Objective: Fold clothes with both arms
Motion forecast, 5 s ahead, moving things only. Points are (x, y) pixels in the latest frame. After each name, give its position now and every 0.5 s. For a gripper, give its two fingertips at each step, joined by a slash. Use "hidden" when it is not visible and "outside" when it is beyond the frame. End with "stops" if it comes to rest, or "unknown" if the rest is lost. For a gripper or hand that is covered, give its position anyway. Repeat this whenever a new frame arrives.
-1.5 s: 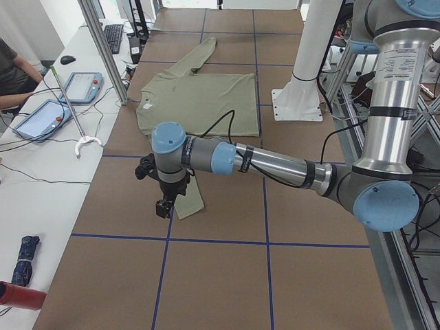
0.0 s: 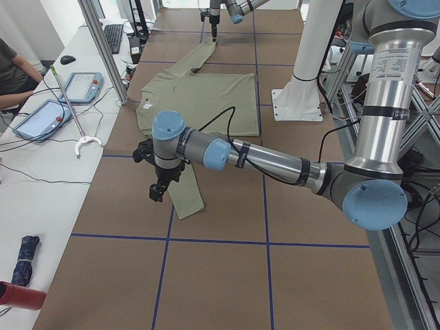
robot's right gripper: (214, 42)/(213, 37) (216, 43)/(215, 37) (216, 42)/(215, 39) (214, 39)/(214, 39) (206, 38)/(206, 38) (190, 43)/(190, 43) (179, 57)/(179, 57) (183, 84)/(183, 84) (191, 97)/(191, 97) (191, 103)/(191, 102) (194, 109)/(191, 104)

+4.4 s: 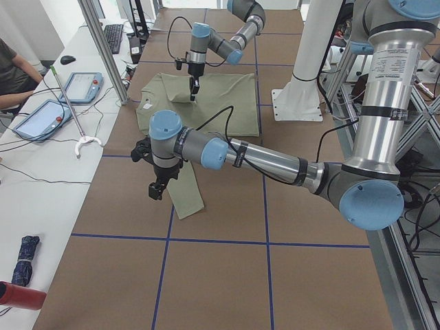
robot's left gripper: (159, 198)/(174, 179) (159, 200)/(174, 181) (157, 197)/(171, 178) (165, 202)/(174, 182) (185, 206)/(187, 187) (189, 215)/(189, 196) (186, 218)/(186, 200) (188, 221)/(188, 202) (190, 220)/(190, 202) stops
robot's right gripper: (192, 101)/(192, 100) (193, 108)/(191, 104) (191, 105)/(188, 98) (183, 78)/(183, 71) (190, 50)/(191, 43) (197, 35)/(196, 27) (199, 30)/(198, 23) stops

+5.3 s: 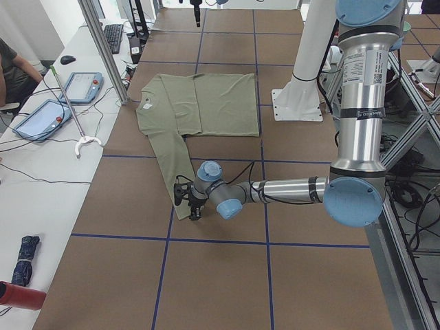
olive green long-sleeve shirt: (192, 115) (192, 115) (193, 115) (194, 112) (195, 110) (196, 107) (198, 106) stops
robot's left gripper: (191, 218)/(190, 205) (191, 212)/(190, 206) (189, 200)/(189, 199) (182, 166)/(182, 166) (172, 123)/(171, 122) (178, 78)/(178, 77) (197, 64)/(196, 63) (201, 65)/(201, 64) (212, 63)/(209, 54) (206, 68)/(203, 55) (201, 85)/(200, 71)
robot's right gripper: (199, 28)/(198, 21) (199, 27)/(198, 20) (200, 27)/(199, 20) (201, 26)/(200, 19) (204, 26)/(203, 19) (206, 26)/(206, 20) (207, 27)/(206, 20) (207, 27)/(206, 20) (206, 28)/(206, 21) (205, 28)/(205, 22) (205, 38)/(206, 32)

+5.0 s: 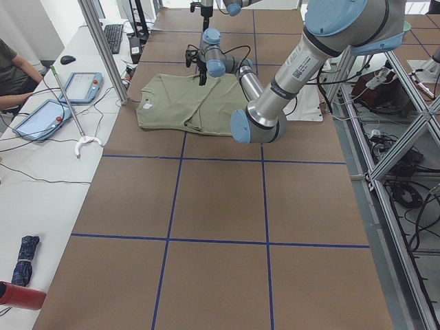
robot's left gripper: (201, 86)/(200, 73) (205, 109)/(208, 96) (214, 121)/(217, 107) (215, 119)/(218, 105) (214, 118)/(218, 104) (215, 117)/(218, 103) (215, 116)/(218, 102) (215, 117)/(218, 103) (226, 123)/(227, 109) (250, 129)/(248, 116) (256, 137)/(253, 126)
robot's right gripper: (206, 39)/(207, 33) (217, 50)/(219, 44) (237, 67)/(238, 61) (248, 78)/(248, 70) (250, 79)/(250, 72) (251, 79)/(251, 74) (252, 79)/(252, 75) (252, 77)/(252, 77) (252, 75)/(252, 74) (249, 73)/(249, 73) (248, 72)/(248, 71)

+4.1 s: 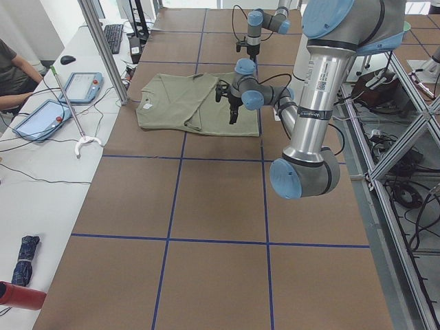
olive green long-sleeve shirt: (200, 105) (200, 104) (200, 104) (200, 104) (200, 104) (200, 104) (201, 103) (202, 101) (214, 101) (220, 102) (210, 104)
robot's left gripper: (230, 124)/(231, 110) (253, 131)/(251, 118) (256, 137)/(253, 126) (255, 138)/(253, 128) (255, 138)/(253, 130) (255, 137)/(254, 133) (255, 132)/(255, 131) (257, 125)/(257, 125) (271, 115)/(270, 115) (281, 112)/(280, 111) (250, 106)/(250, 106)
robot's right gripper: (252, 74)/(252, 74) (249, 73)/(249, 72) (248, 72)/(248, 71) (246, 71)/(246, 70) (246, 70)/(246, 70) (246, 70)/(246, 69) (246, 68)/(246, 68) (249, 63)/(249, 63) (261, 55)/(261, 54) (264, 49)/(265, 49) (240, 48)/(240, 48)

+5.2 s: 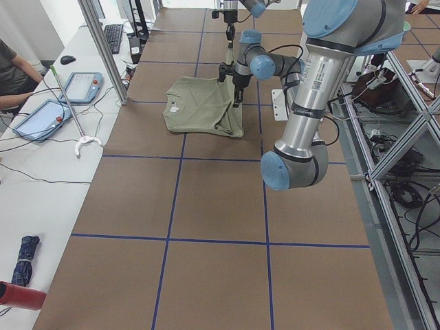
olive green long-sleeve shirt: (206, 105) (200, 105) (196, 105) (196, 105) (195, 105) (195, 106) (195, 107) (195, 107) (195, 107) (195, 107) (199, 104)
robot's left gripper: (235, 107)/(235, 107) (198, 113)/(199, 112) (176, 119)/(176, 119) (169, 126)/(169, 126) (170, 127)/(170, 127) (172, 127)/(172, 126) (168, 129)/(168, 118) (168, 126)/(168, 113) (168, 124)/(169, 111) stops
robot's right gripper: (231, 48)/(231, 48) (203, 51)/(204, 50) (186, 59)/(187, 59) (182, 64)/(182, 64) (180, 65)/(180, 64) (179, 66)/(180, 64) (179, 68)/(185, 62) (202, 71)/(206, 66) (215, 76)/(219, 70) (218, 79)/(220, 74) (220, 77)/(220, 77)

